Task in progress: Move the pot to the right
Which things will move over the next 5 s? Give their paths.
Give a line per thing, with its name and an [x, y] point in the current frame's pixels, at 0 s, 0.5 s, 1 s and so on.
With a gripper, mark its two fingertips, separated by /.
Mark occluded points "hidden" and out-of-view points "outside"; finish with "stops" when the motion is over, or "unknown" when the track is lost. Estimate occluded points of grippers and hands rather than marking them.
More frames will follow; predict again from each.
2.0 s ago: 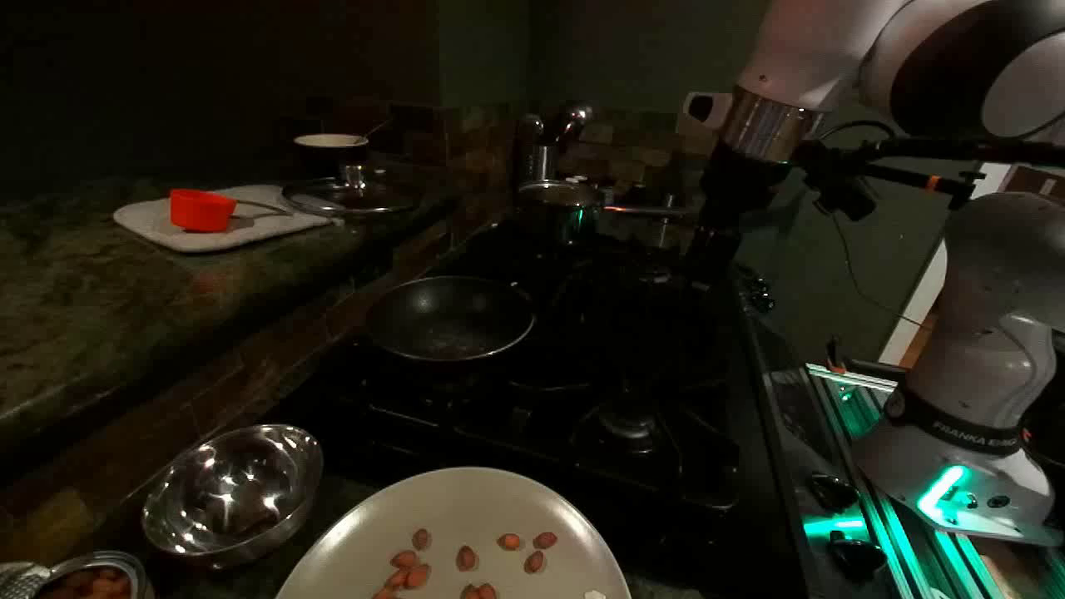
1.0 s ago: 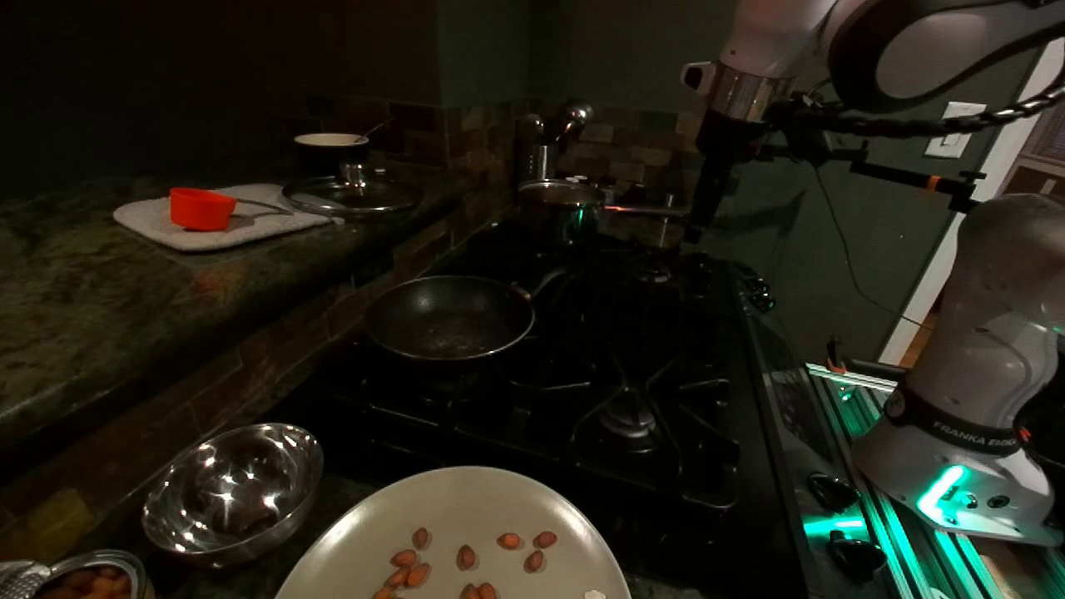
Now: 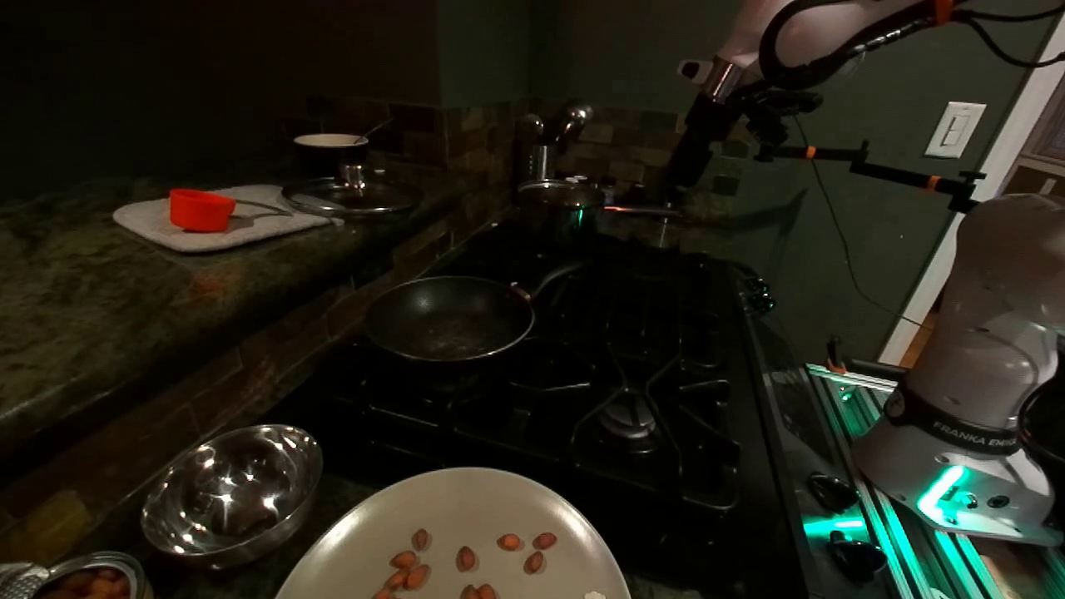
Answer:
steel saucepan with long handle: [566, 211] [566, 211] [566, 211] [566, 211] [566, 211] [566, 212] [567, 212] [567, 213] [587, 213] [608, 213] [622, 212]
gripper: [667, 184]/[671, 202] [655, 188]/[656, 204] [648, 187]/[649, 201] [635, 189]/[638, 203] [626, 198]/[629, 212] [620, 210]/[621, 220] [619, 213]/[619, 218] [625, 211]/[625, 215] [648, 205]/[648, 209] [671, 208]/[670, 211] [688, 209]/[685, 212]

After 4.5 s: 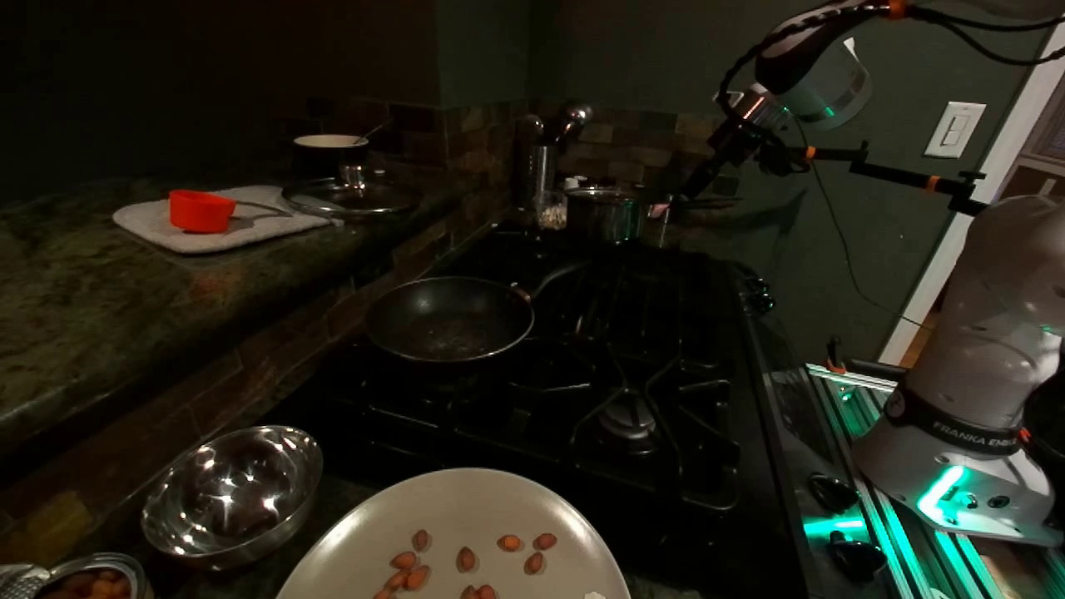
steel saucepan with long handle: [609, 213] [623, 212] [638, 211] [651, 210] [661, 210] [673, 213] [682, 217] stops
gripper: [672, 208]/[672, 211] [689, 209]/[686, 211] [697, 204]/[694, 206] [709, 204]/[705, 206] [719, 206]/[715, 207] [731, 214]/[726, 213] [735, 217]/[730, 216] [732, 220]/[726, 220] [732, 220]/[724, 221] [724, 223]/[717, 225] [718, 225]/[710, 228]

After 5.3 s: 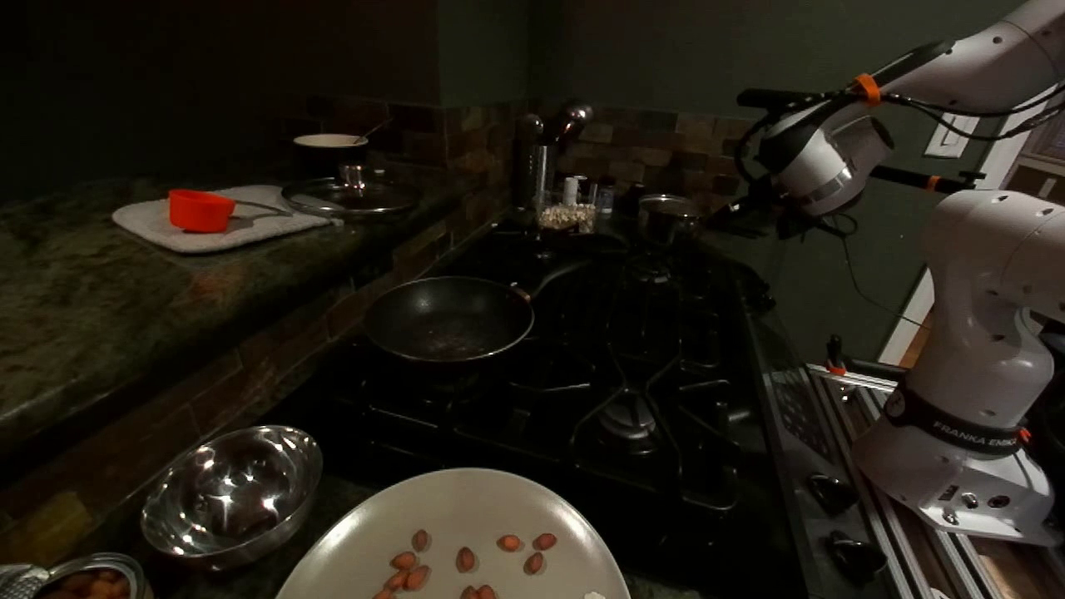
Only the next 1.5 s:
gripper: [716, 221]/[705, 225] [713, 201]/[693, 210] [686, 200]/[676, 210] [691, 221]/[697, 231]

